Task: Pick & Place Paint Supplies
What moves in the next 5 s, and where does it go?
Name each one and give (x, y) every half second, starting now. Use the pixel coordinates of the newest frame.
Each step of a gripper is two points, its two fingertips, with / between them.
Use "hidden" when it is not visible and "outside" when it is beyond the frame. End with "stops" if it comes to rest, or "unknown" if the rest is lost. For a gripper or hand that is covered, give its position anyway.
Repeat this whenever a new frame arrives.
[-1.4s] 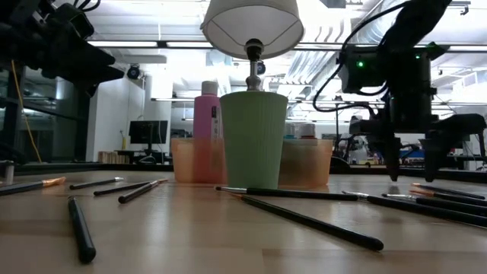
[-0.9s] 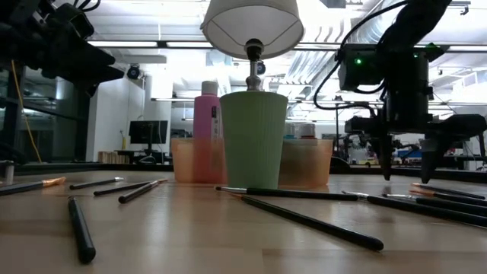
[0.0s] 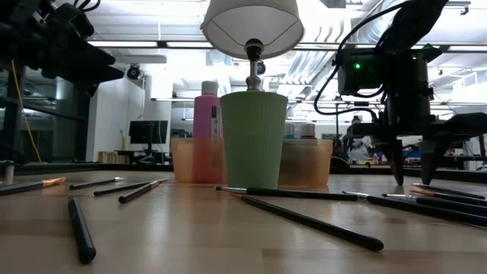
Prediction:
small black paintbrush: (448, 191) (448, 191) (448, 191) (449, 190) (450, 187) (448, 177) (413, 129) (324, 59) (267, 46) (264, 73) (263, 89)
robot's right gripper: (403, 187)/(425, 188) (405, 187)/(420, 187) (406, 187)/(416, 187) (408, 187)/(413, 187) (410, 187)/(410, 187) (408, 169)/(408, 169) (371, 98)/(371, 98) (306, 11)/(306, 11) outside (250, 22)/(250, 23) (259, 40)/(259, 40)

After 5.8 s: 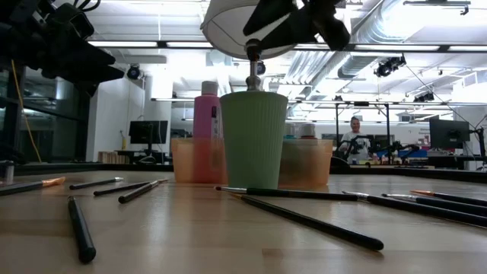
robot's right gripper: (251, 28)/(263, 41) (302, 18)/(313, 36) (433, 71)/(458, 76) (484, 106)/outside outside outside outside outside outside outside outside

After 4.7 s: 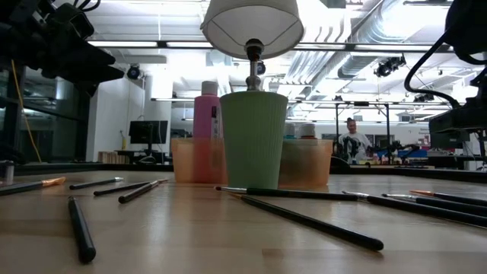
thin black paintbrush: hidden hidden hidden hidden (478, 145) (414, 100) (324, 50) (276, 56) (260, 99) (254, 130) (246, 132)
robot's right gripper: outside outside outside outside outside (367, 81)/(367, 81) (313, 12)/(313, 12) (262, 6)/(263, 6) (253, 32)/(253, 32) (256, 23)/(265, 34) (359, 56)/(370, 65)

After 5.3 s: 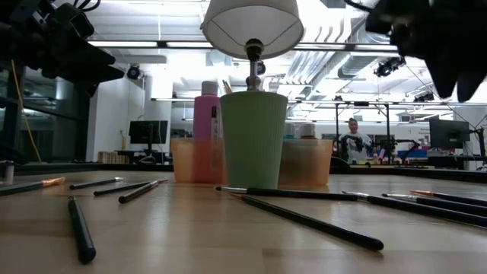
black paintbrush with pointed tip: hidden hidden hidden hidden hidden hidden hidden hidden hidden (449, 140) (392, 101)
robot's right gripper: (446, 97)/(461, 99) (485, 161)/outside (484, 188)/outside outside outside outside (480, 199)/outside (484, 199)/outside outside (427, 150)/(428, 150) (350, 50)/(350, 50)

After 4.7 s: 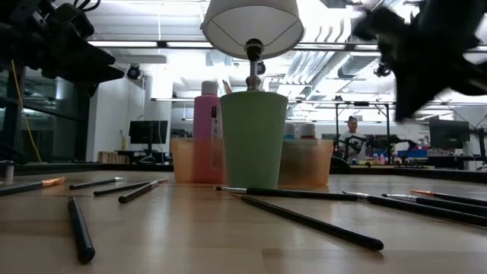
black paintbrush with pointed tip: (449, 140) (353, 75) (281, 51) (255, 93) (243, 129) stops
robot's right gripper: (396, 118)/(397, 118) (327, 12)/(327, 12) outside (246, 27)/(246, 27) (250, 46)/(256, 51) (302, 44)/(312, 56) (405, 104)/(420, 106) (400, 152)/(422, 153) (409, 178)/(427, 178) (404, 189)/(420, 188) (412, 190)/(422, 190)

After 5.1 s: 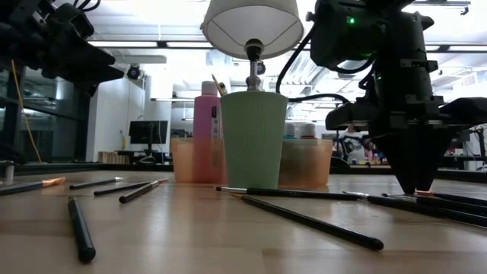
black paintbrush with orange bristles: (460, 199) (460, 199) (456, 198) (421, 126) (317, 23) (270, 39) (255, 62) (247, 119) (246, 132) stops
robot's right gripper: (412, 190)/(422, 190) (406, 189)/(412, 189) (401, 182)/(401, 182) (367, 92)/(367, 92) outside outside (251, 1)/(251, 1) (254, 20)/(257, 29) (314, 63)/(322, 75) (387, 116)/(406, 125) (392, 167)/(418, 174)

